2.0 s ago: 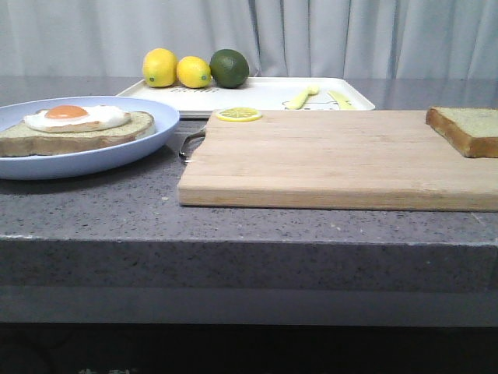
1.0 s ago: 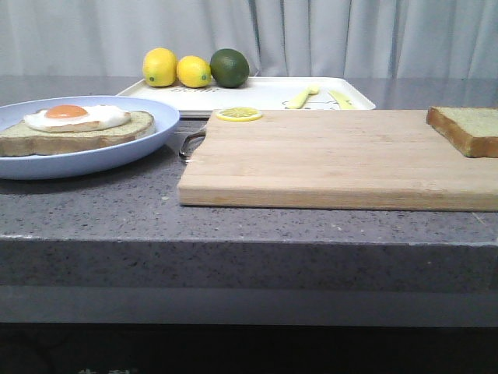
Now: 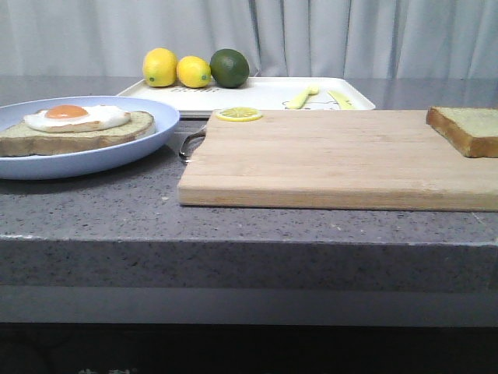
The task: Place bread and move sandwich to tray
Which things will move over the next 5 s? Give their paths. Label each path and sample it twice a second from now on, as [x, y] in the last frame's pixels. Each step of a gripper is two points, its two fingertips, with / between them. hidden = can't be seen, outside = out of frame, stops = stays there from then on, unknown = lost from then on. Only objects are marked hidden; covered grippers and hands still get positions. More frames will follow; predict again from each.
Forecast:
plain bread slice: [475, 132] [475, 132] [475, 132] [475, 132] [475, 132] [475, 132] [470, 131] [468, 111] [435, 55] [328, 8] hidden

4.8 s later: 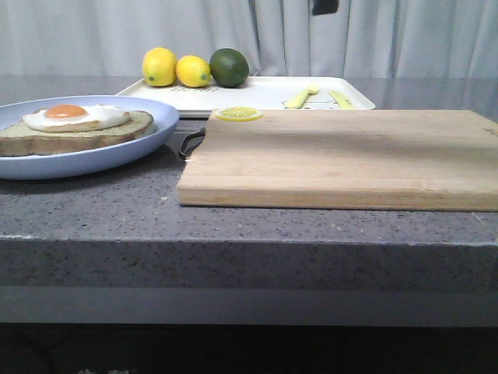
plain bread slice: hidden [59, 37] [59, 77] [63, 85] [75, 100] stops
right gripper: outside [101, 3]/[126, 16] [93, 41]/[115, 56] [92, 33]/[117, 71] [170, 0]/[190, 14] outside outside outside outside outside outside

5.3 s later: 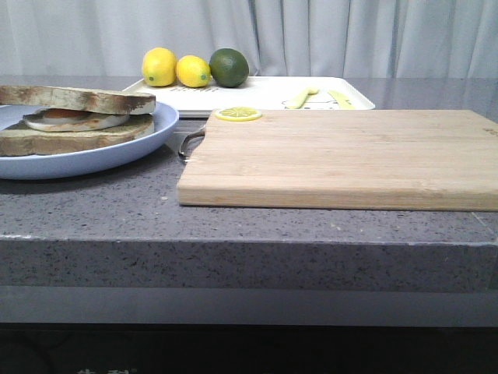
plain bread slice: [75, 100] [77, 100] [89, 60] [138, 13] [190, 12] [185, 35] [190, 50] [194, 65] stops
light blue plate: [72, 139] [74, 140] [85, 102] [127, 48] [177, 37] [181, 64] [183, 78] [186, 91] stops
bread slice with fried egg: [75, 132] [77, 133] [89, 96] [133, 43] [184, 32] [186, 57] [187, 71] [189, 84] stops
left gripper: outside outside outside [57, 40]/[46, 55] [117, 39]/[105, 48] [125, 64]/[114, 70] outside outside outside outside outside

